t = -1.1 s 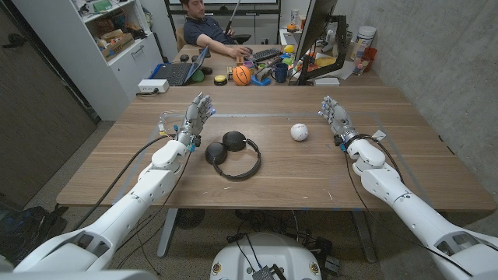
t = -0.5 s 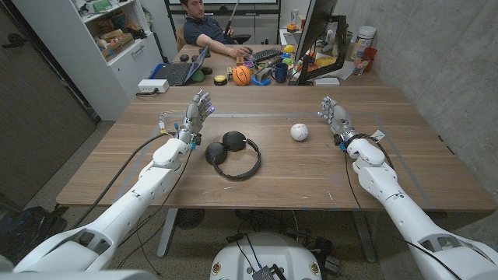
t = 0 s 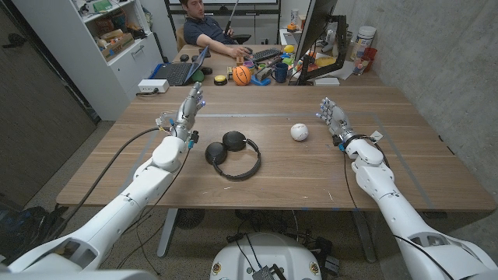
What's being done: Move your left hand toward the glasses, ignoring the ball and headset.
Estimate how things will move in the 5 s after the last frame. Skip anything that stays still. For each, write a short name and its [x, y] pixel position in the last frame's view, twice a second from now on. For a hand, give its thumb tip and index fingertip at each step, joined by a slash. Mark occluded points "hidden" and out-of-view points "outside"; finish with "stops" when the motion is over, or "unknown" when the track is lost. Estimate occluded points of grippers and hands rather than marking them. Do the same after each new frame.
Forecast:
left robot hand: [198, 83]/[201, 89] [198, 78]/[192, 75] [198, 78]/[183, 67] [192, 79]/[171, 61] [185, 82]/[164, 60] [179, 86]/[158, 64] [176, 91]/[155, 71] [178, 97]/[158, 78] [180, 103]/[162, 86] [181, 110]/[165, 93] [179, 115]/[167, 99]
right robot hand: [326, 99]/[323, 101] [326, 100]/[322, 102] [325, 99]/[321, 101] [325, 98]/[320, 101] [324, 97]/[320, 100] [324, 96]/[319, 99] [323, 96]/[318, 99] [320, 97]/[315, 100] [316, 98]/[311, 101] stops

